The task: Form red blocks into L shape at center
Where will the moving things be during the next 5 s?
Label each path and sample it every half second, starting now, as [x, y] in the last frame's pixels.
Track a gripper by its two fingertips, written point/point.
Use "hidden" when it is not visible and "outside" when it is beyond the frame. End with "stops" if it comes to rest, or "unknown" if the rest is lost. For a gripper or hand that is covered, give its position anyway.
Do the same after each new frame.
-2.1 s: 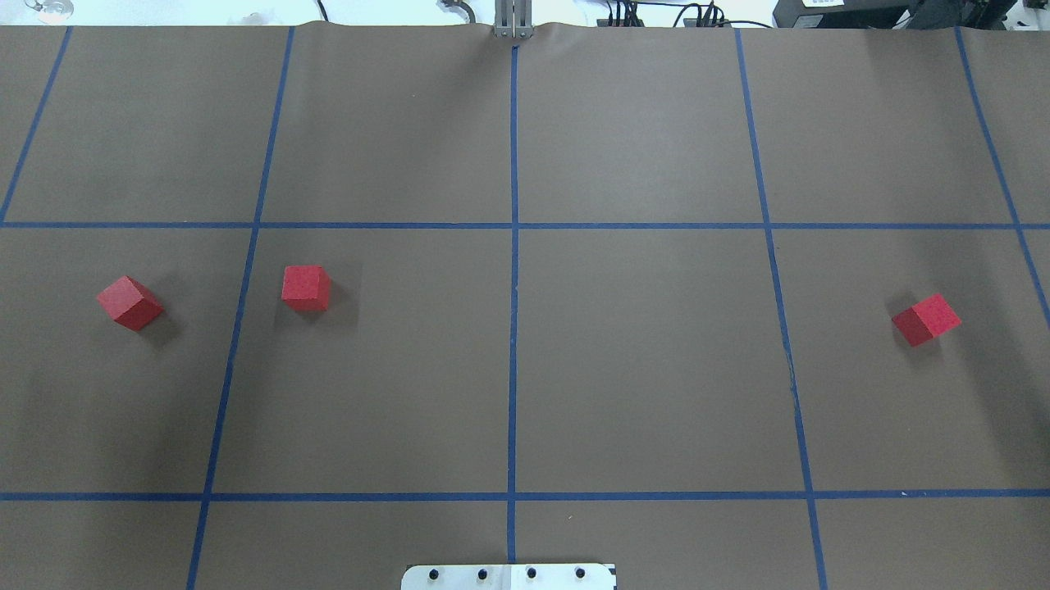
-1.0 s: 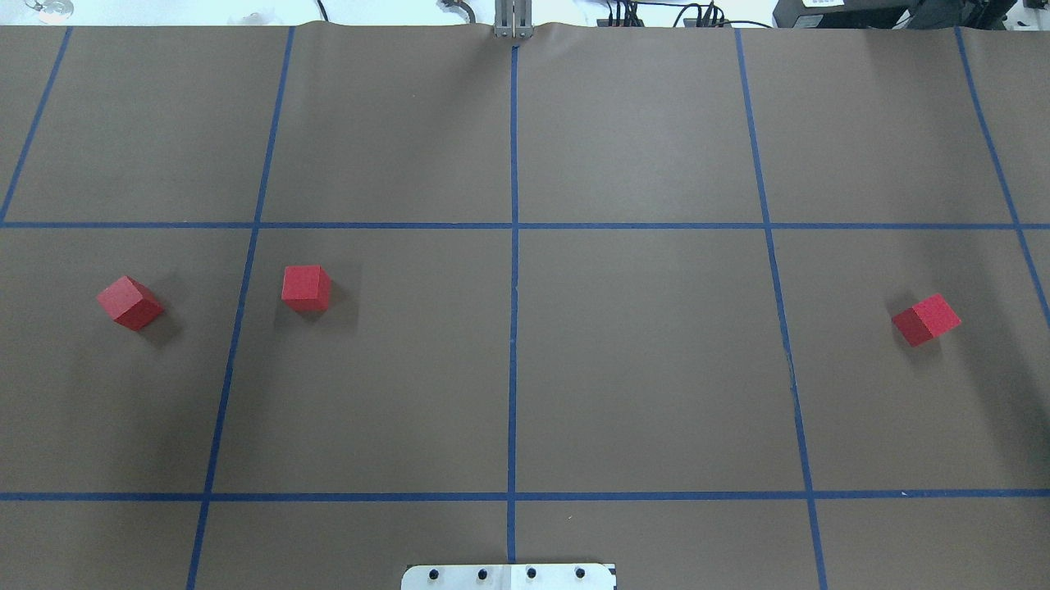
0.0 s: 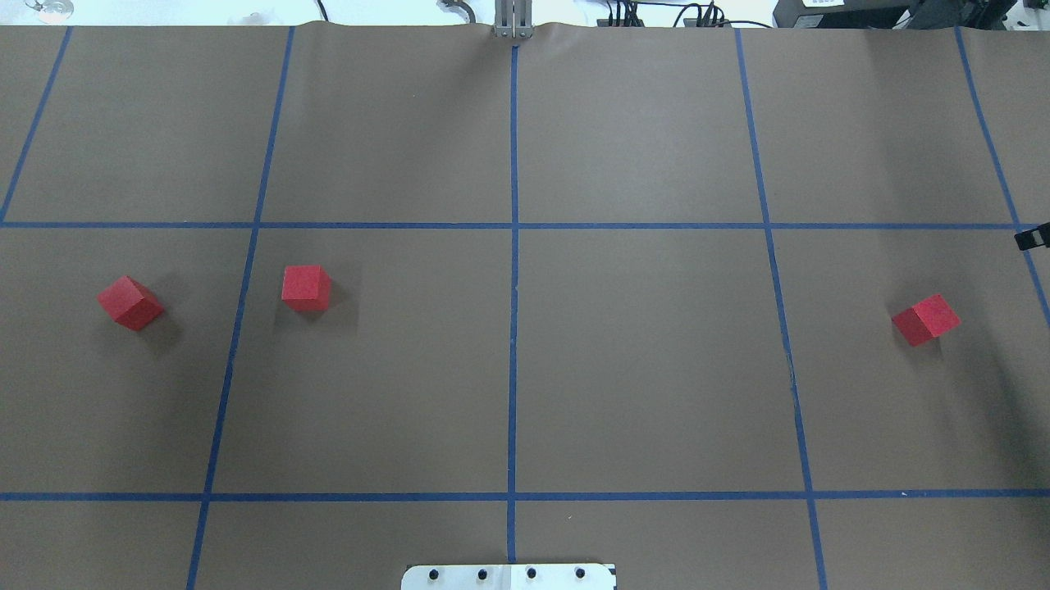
red cube: [925, 320] [925, 320] [925, 320] [920, 318] [910, 315] [870, 287] [730, 259] [622, 275] [540, 309] [514, 328] [514, 332]
robot's right gripper: [1014, 244]/outside [937, 295]/[988, 281] [910, 320]/[960, 303] [905, 328]/[955, 312] [896, 319]/[930, 306] [846, 280]/[873, 270] [709, 241]/[740, 237] [575, 271]/[612, 272] [494, 299]/[530, 303] [497, 318]/[532, 320] [496, 322]/[532, 323]

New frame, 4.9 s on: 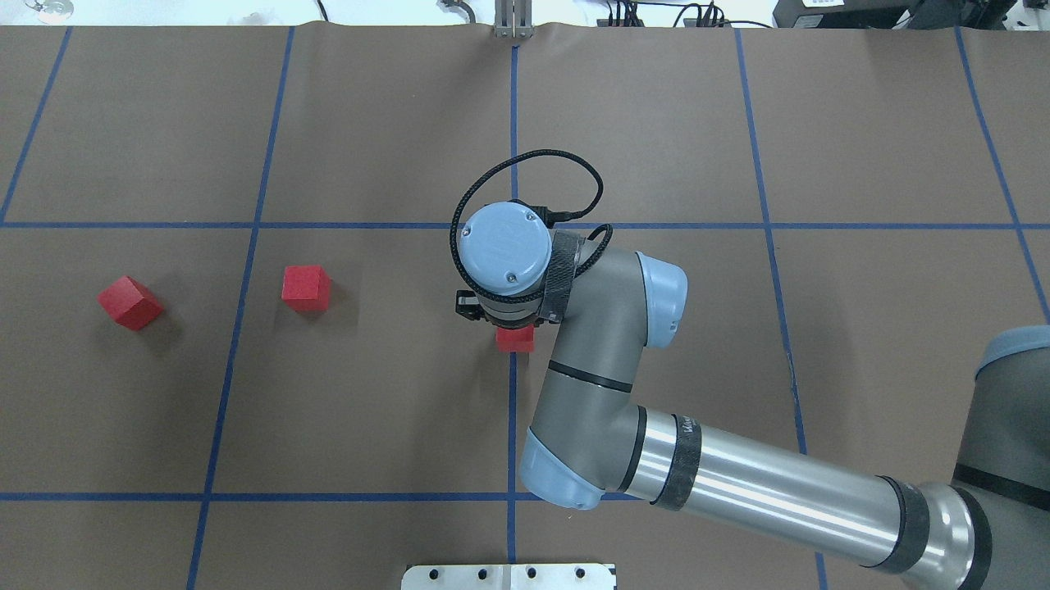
robot's left gripper: outside outside outside outside outside outside [1, 125]/[55, 155] [206, 215]/[258, 229] [261, 264]/[318, 268] [266, 276]/[325, 280] [279, 286]/[338, 291]
robot's right gripper: [497, 321]/[533, 322] [495, 328]/[531, 329] [494, 330]/[529, 331] [493, 333]/[530, 334] [489, 333]/[535, 335] [495, 300]/[558, 304] [626, 198]/[695, 200] [865, 125]/[933, 111] [1024, 153]/outside [1035, 158]/outside [1036, 158]/outside

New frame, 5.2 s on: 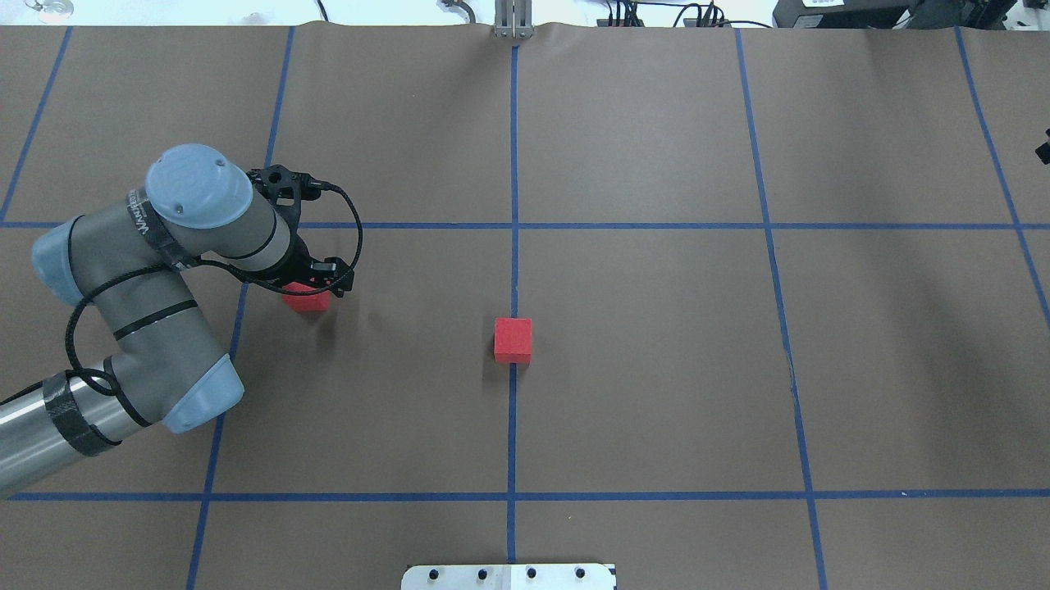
red cube: [305, 288] [354, 279] [403, 270] [447, 273] [487, 287] [516, 299] stops
robot's left gripper: [284, 288]/[341, 293] [302, 291]/[335, 294] [360, 266]/[395, 270] [461, 268]/[496, 272] [502, 290]/[537, 294] [503, 301]/[538, 306] stops
robot's right gripper: [1036, 158]/outside [1036, 158]/outside [1042, 172]/outside [1048, 179]/outside stops

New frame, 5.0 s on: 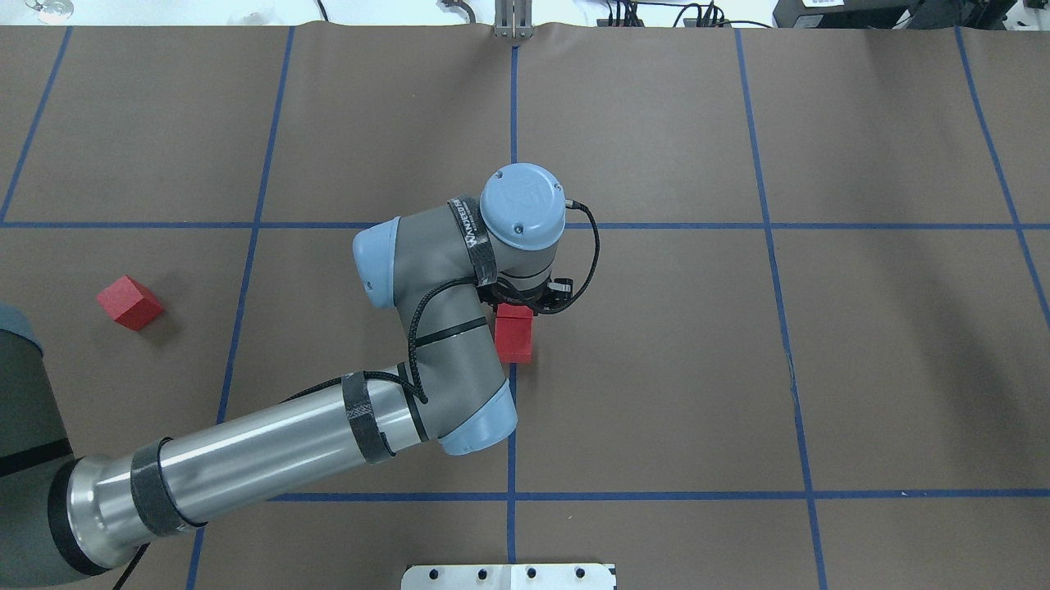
robot's left gripper: [500, 307]/[534, 310] [499, 307]/[533, 311] [498, 307]/[534, 311] [495, 307]/[538, 312] [481, 281]/[542, 286] [411, 254]/[471, 265] [255, 237]/[310, 259] [131, 243]/[175, 276] [90, 262]/[133, 297] [100, 279]/[142, 312] [112, 294]/[152, 327]

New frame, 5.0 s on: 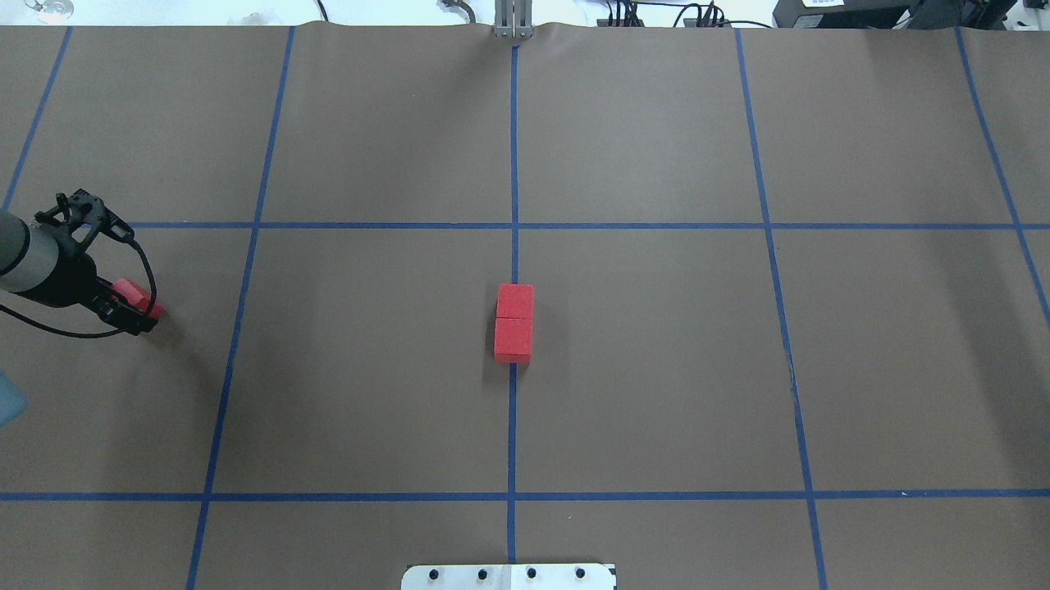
red cube: [131, 303] [133, 305] [134, 307] [141, 305] [245, 257] [320, 248] [387, 249] [433, 255] [457, 273] [469, 290] [468, 298]
robot's left gripper: [112, 294]/[152, 328] [113, 299]/[149, 329] [114, 303]/[146, 330] [134, 299]/[157, 319] [224, 253]/[247, 274] [343, 245]/[364, 269] [402, 248]/[415, 277] [424, 241]/[426, 275] [461, 257]/[457, 291] [465, 275]/[460, 308] [464, 281]/[459, 314]

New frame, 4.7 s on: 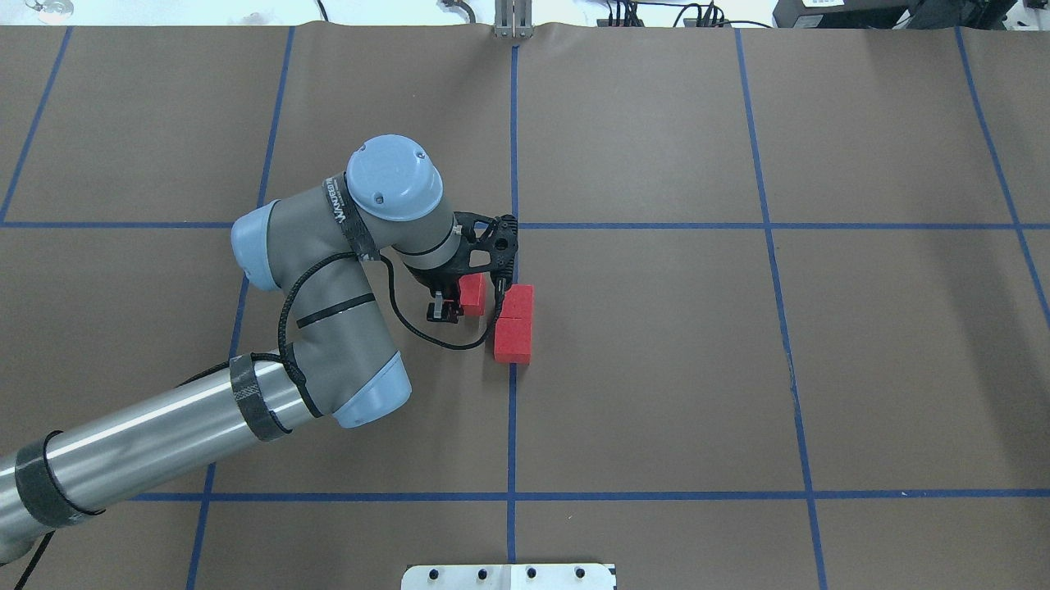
robot's left gripper: [463, 279]/[459, 312] [467, 285]/[463, 318] [474, 289]/[469, 322] [474, 290]/[469, 323] [474, 290]/[470, 323] [476, 292]/[471, 325] [476, 293]/[472, 327] [477, 289]/[471, 329] [480, 268]/[472, 326] [436, 207]/[431, 266] [269, 136]/[275, 196]

